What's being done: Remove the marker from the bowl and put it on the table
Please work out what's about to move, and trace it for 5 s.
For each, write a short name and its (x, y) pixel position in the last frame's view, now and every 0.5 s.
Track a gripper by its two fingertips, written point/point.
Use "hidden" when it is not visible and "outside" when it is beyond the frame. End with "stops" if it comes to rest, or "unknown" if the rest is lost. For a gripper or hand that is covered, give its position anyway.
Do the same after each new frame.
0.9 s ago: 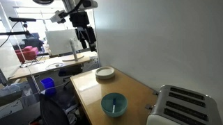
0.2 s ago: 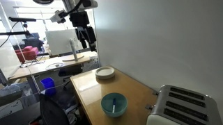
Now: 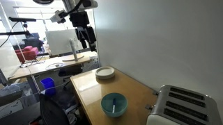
blue and white marker: (114, 106) (114, 106) (114, 106) (114, 105) (115, 104) (115, 103) (117, 105) (119, 106) stops
teal bowl: (114, 105) (114, 105) (114, 105) (115, 104) (116, 104) (117, 103) (119, 104) (120, 105) stops
gripper: (94, 51)/(86, 48) (98, 57)/(87, 55) (113, 73)/(99, 71) (118, 87)/(105, 86) (123, 96)/(110, 94) (128, 102)/(115, 100) (131, 101)/(118, 100) (127, 99)/(114, 98) (123, 101)/(110, 101) (124, 104)/(111, 104) (126, 106)/(114, 105)

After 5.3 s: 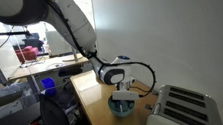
blue and white marker: (121, 106) (124, 105) (126, 105) (125, 108) (116, 108) (111, 93) (103, 81) (103, 89) (107, 95) (108, 99) (106, 99)
teal bowl: (121, 105) (122, 104) (125, 105) (126, 107) (126, 111) stops
gripper: (128, 107)/(116, 107) (128, 108)/(123, 108) (127, 109)/(125, 109) (126, 111)/(124, 111) (117, 109)/(115, 109) (114, 94)/(112, 93) (104, 82)/(102, 82) (105, 91)/(103, 90) (109, 95)/(107, 95) (111, 92)/(103, 91) (113, 82)/(101, 81)

